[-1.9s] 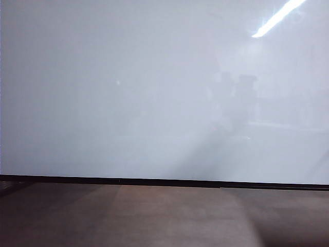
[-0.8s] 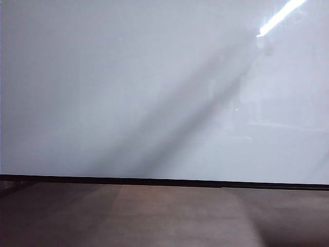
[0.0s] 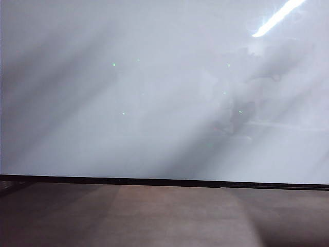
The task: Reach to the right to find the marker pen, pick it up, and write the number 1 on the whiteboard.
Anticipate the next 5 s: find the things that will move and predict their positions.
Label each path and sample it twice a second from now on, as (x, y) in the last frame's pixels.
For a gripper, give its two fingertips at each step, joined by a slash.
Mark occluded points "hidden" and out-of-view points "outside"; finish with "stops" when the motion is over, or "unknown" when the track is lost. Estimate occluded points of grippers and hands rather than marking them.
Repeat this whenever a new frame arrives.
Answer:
robot's left gripper: outside (236, 63)/(236, 63) (233, 65)/(233, 65) (231, 73)/(231, 73) (231, 73)/(231, 73) (231, 73)/(231, 73) (230, 72)/(230, 72) outside outside outside outside

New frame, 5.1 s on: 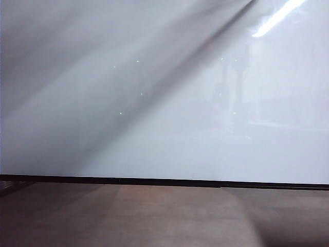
black marker pen: hidden hidden hidden (269, 2) (274, 4) (280, 13) (280, 19) (280, 12) hidden hidden hidden
robot's right gripper: outside outside outside outside outside (286, 10)/(291, 9) (286, 19)/(291, 18) outside outside outside outside

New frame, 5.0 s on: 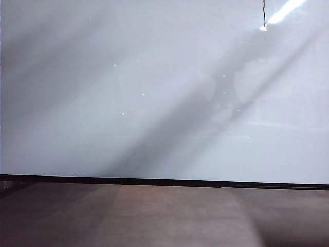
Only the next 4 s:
black marker pen: hidden hidden hidden hidden (314, 38) (310, 93) (308, 97) (319, 76) (327, 71)
robot's left gripper: outside outside outside outside (70, 95)/(70, 95) (58, 162)/(58, 162) (54, 159)/(54, 159) outside outside

